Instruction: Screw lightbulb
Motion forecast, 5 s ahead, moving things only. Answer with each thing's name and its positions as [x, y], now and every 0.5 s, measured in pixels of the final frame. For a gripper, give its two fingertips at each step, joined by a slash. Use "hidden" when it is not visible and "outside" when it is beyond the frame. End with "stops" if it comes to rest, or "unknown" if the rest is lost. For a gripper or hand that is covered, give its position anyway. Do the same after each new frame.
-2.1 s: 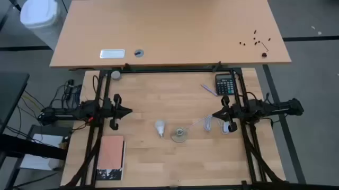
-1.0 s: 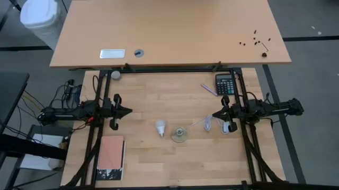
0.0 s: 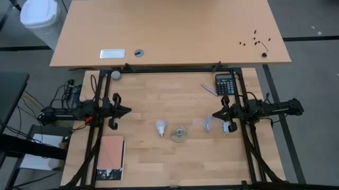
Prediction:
robot's left gripper: [132, 110]/[131, 111] [131, 108]/[131, 108] [133, 105]/[133, 105] [136, 104]/[136, 105] [136, 119]/[136, 120] [135, 128]/[135, 129] [136, 125]/[136, 126] [138, 128]/[138, 129] [147, 134]/[147, 135] [154, 135]/[154, 136] [162, 133]/[162, 134]
robot's right gripper: [212, 116]/[212, 114] [213, 115]/[213, 114] [217, 108]/[216, 106] [206, 115]/[205, 113] [180, 125]/[180, 124] [160, 128]/[161, 125] [153, 123]/[157, 116] [160, 123]/[165, 116] [168, 119]/[171, 113] [173, 119]/[177, 113] [177, 121]/[181, 115]

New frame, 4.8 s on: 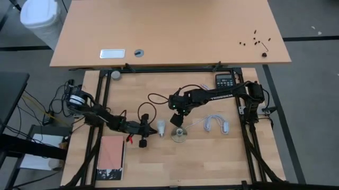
white light bulb: [161, 128] [164, 125] [168, 122] [171, 120] [174, 120] [178, 121] [179, 121] [180, 121] [181, 122] [181, 124] [182, 125]
robot's left gripper: [158, 133]/[158, 133] [167, 127]/[167, 128] [168, 122]/[168, 122] [168, 122]/[168, 123] [172, 121]/[172, 122] [172, 121]/[172, 122] [171, 125]/[171, 125] [174, 122]/[174, 123] [175, 122]/[175, 123] [177, 122]/[177, 123] [176, 125]/[176, 126]
robot's right gripper: [175, 120]/[179, 113] [178, 121]/[182, 115] [177, 121]/[180, 114] [180, 119]/[179, 111] [182, 122]/[181, 114] [185, 124]/[184, 116] [183, 124]/[182, 116] [181, 126]/[180, 114] [180, 126]/[178, 114] [180, 129]/[177, 117] [179, 131]/[175, 120]

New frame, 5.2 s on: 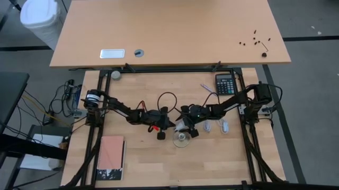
white light bulb: [182, 126] [181, 125] [182, 125] [182, 119] [181, 116] [181, 118] [181, 118] [182, 117] [186, 113] [188, 125] hidden
robot's left gripper: [175, 125]/[175, 126] [175, 124]/[175, 125] [174, 124]/[174, 125] [174, 125]/[174, 126] [174, 125]/[174, 126] [172, 124]/[172, 125] [172, 124]/[172, 125] [172, 120]/[172, 121] [172, 125]/[172, 126] [175, 133]/[175, 134] [178, 131]/[178, 135]
robot's right gripper: [179, 131]/[176, 121] [180, 129]/[177, 120] [181, 129]/[178, 119] [181, 124]/[178, 114] [180, 121]/[178, 111] [178, 123]/[177, 114] [178, 123]/[177, 115] [182, 117]/[181, 109] [186, 118]/[186, 109] [187, 131]/[188, 121] [188, 133]/[188, 123]

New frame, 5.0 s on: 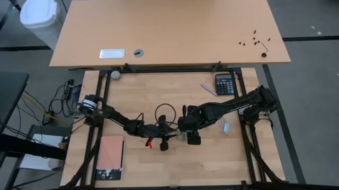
robot's left gripper: [178, 131]/[178, 135] [178, 132]/[178, 136] [179, 132]/[179, 136] [179, 133]/[179, 137] [179, 132]/[179, 136] [180, 130]/[180, 134] [180, 130]/[180, 134] [182, 129]/[182, 133] stops
robot's right gripper: [188, 133]/[188, 123] [182, 132]/[182, 122] [182, 133]/[181, 123] [183, 133]/[182, 122] [183, 134]/[183, 123] [185, 136]/[185, 125] [187, 136]/[187, 126] [189, 139]/[190, 128] [190, 142]/[191, 131] [192, 144]/[193, 133] [188, 140]/[189, 129]

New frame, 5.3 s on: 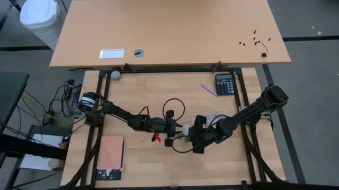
white light bulb: [187, 130] [186, 130] [185, 130] [185, 130] [187, 131] [187, 130] [187, 130] [187, 130] [188, 129] [185, 129] [179, 128]
robot's left gripper: [184, 126]/[184, 131] [183, 126]/[183, 130] [181, 125]/[181, 130] [181, 127]/[181, 131] [183, 127]/[182, 131] [183, 125]/[183, 129] [181, 124]/[181, 128] [178, 129]/[178, 133] [176, 128]/[176, 133] [177, 131]/[177, 135] [177, 131]/[178, 136]
robot's right gripper: [189, 140]/[190, 129] [188, 140]/[189, 129] [187, 136]/[189, 125] [188, 136]/[190, 125] [188, 137]/[190, 127] [186, 137]/[188, 126] [186, 137]/[189, 126] [186, 135]/[188, 124] [185, 134]/[187, 123] stops

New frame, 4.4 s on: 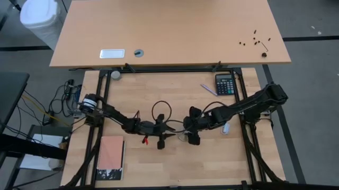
white light bulb: [186, 129] [180, 128] [179, 128] [179, 128] [180, 128] [182, 129] [183, 130] [182, 130] [183, 133] [183, 132] [182, 130]
robot's right gripper: [185, 134]/[186, 123] [185, 135]/[185, 123] [186, 136]/[186, 125] [184, 136]/[185, 125] [184, 138]/[185, 127] [183, 138]/[184, 128] [185, 136]/[186, 126] [189, 140]/[189, 131] [187, 139]/[188, 129] [185, 133]/[186, 124] [185, 133]/[186, 124]

